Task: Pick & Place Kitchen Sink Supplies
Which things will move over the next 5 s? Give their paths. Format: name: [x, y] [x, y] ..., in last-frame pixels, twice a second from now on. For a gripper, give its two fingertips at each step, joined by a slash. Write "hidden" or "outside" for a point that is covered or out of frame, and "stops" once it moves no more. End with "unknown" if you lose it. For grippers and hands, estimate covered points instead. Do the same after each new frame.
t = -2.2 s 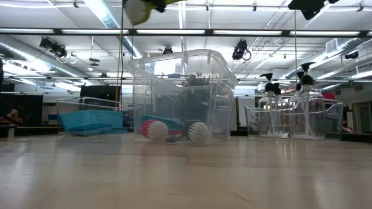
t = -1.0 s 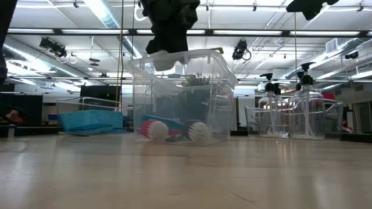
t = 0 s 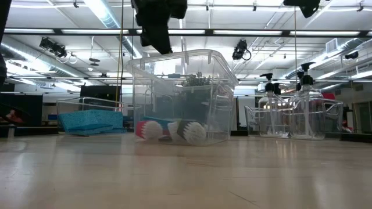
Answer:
robot's left gripper: [168, 57]/[169, 52] [154, 35]/[153, 32] outside outside outside outside stops
robot's right gripper: [286, 2]/[285, 4] outside [262, 16]/[263, 18] [275, 22]/[275, 24] [276, 29]/[276, 31] [278, 22]/[277, 24] [278, 14]/[277, 17] [278, 15]/[277, 17] [287, 21]/[285, 24] [297, 37]/[294, 40] [304, 45]/[301, 47]

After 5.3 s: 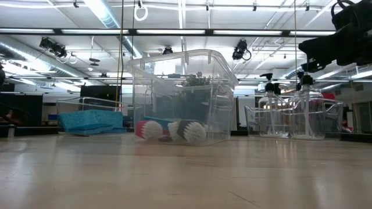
robot's left gripper: outside outside outside outside outside outside [101, 4]/[101, 3] [93, 4]/[93, 3] [91, 13]/[90, 12] [93, 38]/[92, 38] [93, 54]/[92, 53]

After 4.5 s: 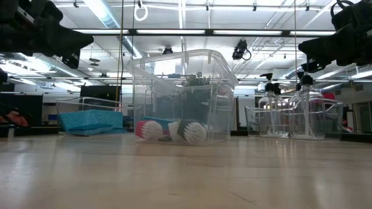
robot's left gripper: [93, 38]/[92, 38] [93, 54]/[92, 53] [92, 57]/[92, 56] [93, 53]/[93, 53] [96, 41]/[95, 40] [96, 50]/[95, 49] stops

